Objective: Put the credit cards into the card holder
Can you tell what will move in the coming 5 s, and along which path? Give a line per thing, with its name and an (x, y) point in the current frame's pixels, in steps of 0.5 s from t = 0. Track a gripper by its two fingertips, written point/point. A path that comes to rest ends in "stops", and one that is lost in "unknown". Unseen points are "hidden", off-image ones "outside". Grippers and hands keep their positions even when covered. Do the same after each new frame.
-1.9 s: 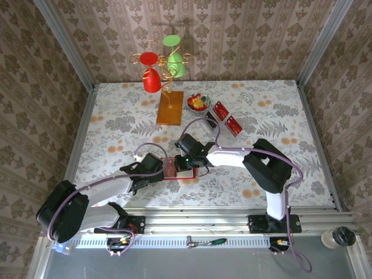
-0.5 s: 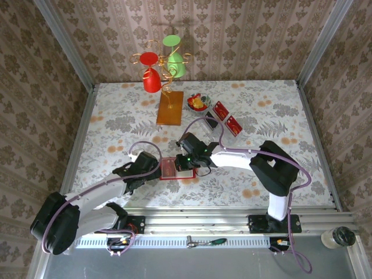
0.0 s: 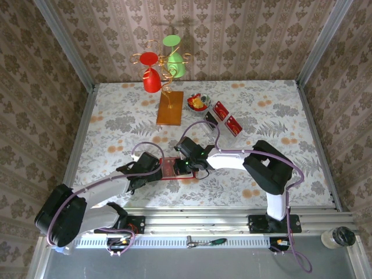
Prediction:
red card holder: (177, 168) (176, 168) (176, 168) (176, 168) (176, 168) (178, 168) (184, 167) stops
robot's left gripper: (136, 174)/(156, 170) (136, 174)/(156, 170) (137, 171)/(157, 167) (139, 163)/(159, 161) (145, 160)/(165, 158) (148, 159)/(168, 157) (159, 159)/(178, 157) (163, 160)/(181, 159) (165, 160)/(184, 159) (166, 160)/(184, 159) (175, 159)/(193, 158)
robot's right gripper: (176, 171)/(176, 171) (173, 172)/(173, 172) (173, 162)/(182, 160) (191, 156)/(208, 154) (192, 162)/(205, 161) (199, 163)/(200, 163) (207, 164)/(207, 164) stops

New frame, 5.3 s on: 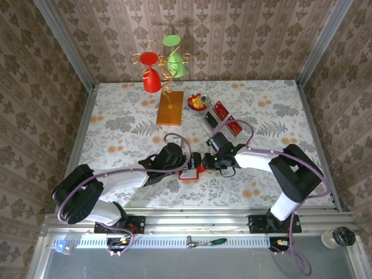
robot's left gripper: (181, 157)/(198, 156) (187, 157)/(204, 157) (190, 160)/(208, 160) (191, 160)/(209, 160) (188, 154)/(205, 152) (155, 148)/(171, 142) (140, 158)/(158, 150) (147, 163)/(166, 158) (159, 159)/(178, 159) (164, 162)/(183, 164) (165, 164)/(185, 167)
robot's right gripper: (204, 165)/(206, 165) (212, 152)/(221, 154) (224, 144)/(241, 151) (230, 146)/(245, 155) (216, 155)/(221, 157) (189, 158)/(192, 158) (171, 160)/(172, 160) (190, 166)/(191, 166) (191, 166)/(192, 166) (193, 164)/(194, 164) (196, 161)/(197, 161)

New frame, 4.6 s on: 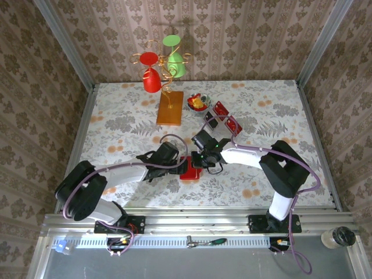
robot's right gripper: (194, 164)/(194, 164) (196, 161)/(197, 161) (197, 158)/(198, 158) (202, 156)/(211, 157) (203, 164)/(209, 164) (204, 164)/(206, 163) (204, 164)/(204, 164) (195, 163)/(195, 163) (192, 164)/(192, 164) stops

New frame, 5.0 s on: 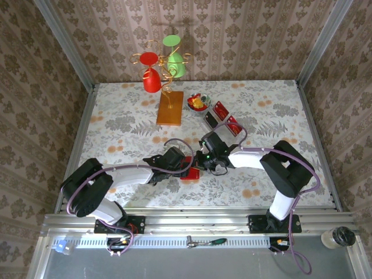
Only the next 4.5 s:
robot's left gripper: (165, 164)/(185, 167) (165, 164)/(184, 166) (161, 163)/(181, 166) (148, 150)/(169, 150) (123, 144)/(146, 143) (98, 126)/(122, 123) (109, 137)/(130, 136) (110, 132)/(131, 131) (111, 133)/(131, 133) (113, 131)/(134, 131)
robot's right gripper: (193, 166)/(193, 166) (191, 165)/(194, 166) (189, 162)/(195, 165) (194, 141)/(207, 147) (227, 143)/(246, 147) (264, 124)/(286, 133) (266, 133)/(287, 141) (262, 128)/(283, 134) (255, 129)/(275, 132) (251, 127)/(271, 129)

